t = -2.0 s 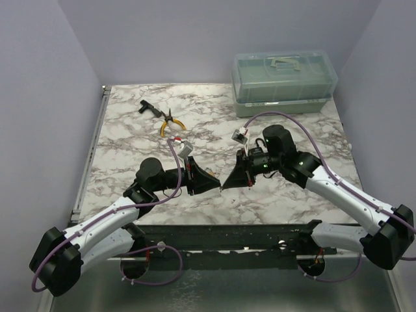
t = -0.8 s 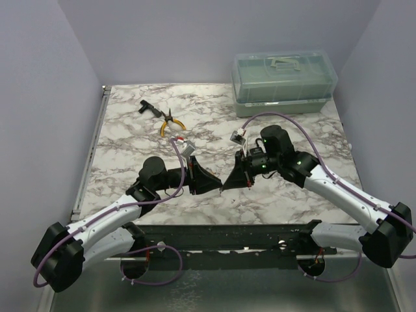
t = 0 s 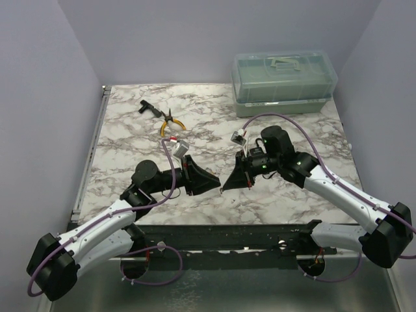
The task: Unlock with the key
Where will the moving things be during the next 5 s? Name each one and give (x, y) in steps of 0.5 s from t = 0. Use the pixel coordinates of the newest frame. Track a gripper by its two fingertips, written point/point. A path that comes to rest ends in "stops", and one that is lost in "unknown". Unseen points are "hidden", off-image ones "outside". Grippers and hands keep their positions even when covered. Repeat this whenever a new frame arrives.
small silver key: (221, 190) (221, 190) (221, 190) (221, 189) (220, 189) (218, 187) (213, 183) (205, 171) (200, 163) (199, 160) (199, 160)
robot's left gripper: (219, 179)/(221, 183) (221, 180)/(222, 183) (221, 182)/(222, 184) (220, 183)/(221, 186) (221, 184)/(221, 186) (220, 185)/(220, 185) (215, 183)/(215, 183) (202, 170)/(202, 170) (199, 164)/(199, 164) (198, 160)/(198, 160) (198, 159)/(198, 159)
robot's right gripper: (224, 187)/(224, 187) (223, 187)/(223, 187) (223, 186)/(223, 186) (223, 186)/(223, 186) (222, 185)/(222, 185) (220, 185)/(222, 180) (219, 170)/(228, 163) (217, 174)/(221, 172) (210, 161)/(211, 159) (202, 163)/(203, 161) (199, 161)/(200, 160)

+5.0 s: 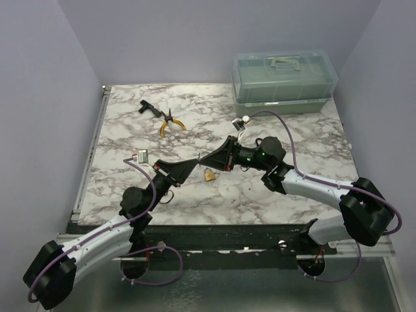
small silver key: (199, 160) (197, 163) (197, 165) (199, 171) (202, 177) (202, 178) (197, 175) (195, 172) (194, 170) stops
robot's left gripper: (198, 159)/(198, 159) (197, 161)/(197, 161) (193, 165)/(193, 166) (191, 160)/(195, 164) (198, 169)/(203, 172) (202, 171)/(203, 172) (196, 168)/(196, 168) (192, 164)/(192, 164) (192, 163)/(192, 163) stops
robot's right gripper: (199, 161)/(200, 160) (199, 162)/(199, 162) (199, 164)/(199, 164) (200, 170)/(200, 170) (203, 178)/(203, 178) (204, 179)/(204, 179) (203, 178)/(204, 174) (201, 170)/(202, 166) (197, 167)/(198, 164) (195, 165)/(195, 163) (192, 166)/(192, 165)

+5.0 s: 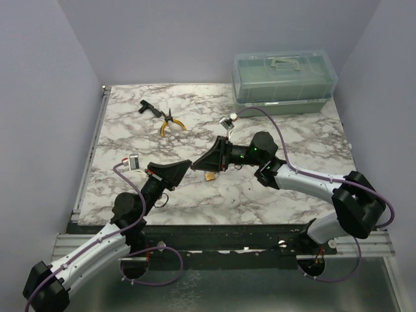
small silver key: (192, 168) (191, 168) (190, 168) (201, 163) (217, 158) (245, 165) (252, 167) (253, 167) (253, 168) (253, 168) (246, 169)
robot's left gripper: (190, 160)/(190, 160) (189, 160)/(189, 160) (188, 160)/(188, 160) (184, 162)/(188, 165) (181, 164)/(192, 161) (194, 168)/(210, 161) (202, 171)/(217, 168) (203, 177)/(217, 174) (205, 177)/(217, 175) (207, 176)/(214, 175) (213, 172)/(220, 170)
robot's right gripper: (193, 166)/(193, 165) (191, 168)/(191, 167) (189, 167)/(189, 167) (194, 165)/(194, 165) (220, 158)/(220, 158) (247, 166)/(247, 166) (255, 166)/(255, 166) (255, 169)/(255, 169) (256, 169)/(256, 169) (255, 170)/(255, 170) (250, 169)/(250, 169)

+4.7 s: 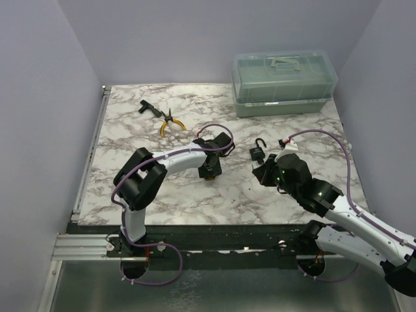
small silver key: (253, 168) (240, 169) (226, 169) (216, 164) stops
brass padlock: (209, 174) hidden (206, 154) (211, 154) stops
robot's left gripper: (207, 176)/(215, 175) (216, 162)/(223, 158) (205, 156)/(209, 150) (209, 156)/(213, 150) (211, 156)/(215, 150) stops
robot's right gripper: (255, 170)/(255, 170) (242, 170)/(242, 170) (228, 171)/(228, 171) (217, 166)/(217, 166) (217, 165)/(217, 165) (219, 164)/(219, 164) (220, 164)/(220, 164) (219, 164)/(219, 164) (218, 162)/(218, 162) stops

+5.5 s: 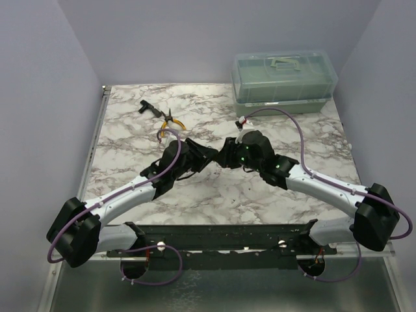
brass padlock: (213, 153) (212, 152) (212, 152) (212, 152) (212, 152) (212, 152) (213, 152) (213, 151) (213, 151) (212, 150) (208, 145)
robot's left gripper: (213, 157)/(217, 151) (212, 155)/(216, 150) (212, 155)/(215, 150) (212, 155)/(215, 150) (212, 155)/(215, 150) (212, 155)/(215, 149) (212, 155)/(216, 149) (213, 154)/(217, 148) (213, 154)/(217, 148) (213, 153)/(216, 147) (210, 148)/(213, 143)

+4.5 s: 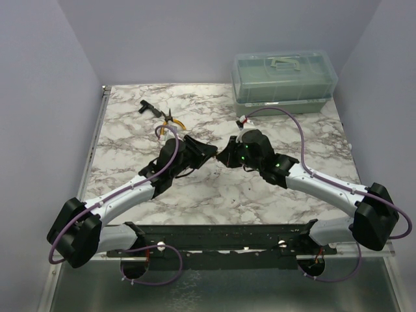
small silver key: (216, 157) (213, 151) (210, 145) (208, 142) (211, 148) (214, 152) hidden hidden hidden hidden hidden
brass padlock: (212, 150) (208, 145) (204, 138) (203, 135) (206, 141) (209, 146) (210, 146) (210, 145) (210, 144) (212, 143) (218, 140)
robot's left gripper: (213, 153)/(216, 148) (210, 148)/(213, 144) (207, 142)/(209, 138) (205, 137)/(207, 134) (207, 144)/(209, 141) (211, 147)/(213, 143) (215, 147)/(216, 142) (215, 146)/(216, 141) (212, 148)/(214, 142) (212, 151)/(215, 139) (206, 150)/(209, 142)
robot's right gripper: (217, 157)/(217, 157) (214, 152)/(214, 152) (211, 145)/(211, 145) (209, 141)/(209, 141) (209, 151)/(213, 148) (214, 155)/(223, 148) (213, 152)/(221, 146) (209, 149)/(215, 146) (210, 147)/(211, 147) (212, 146)/(213, 146) (219, 146)/(220, 145)

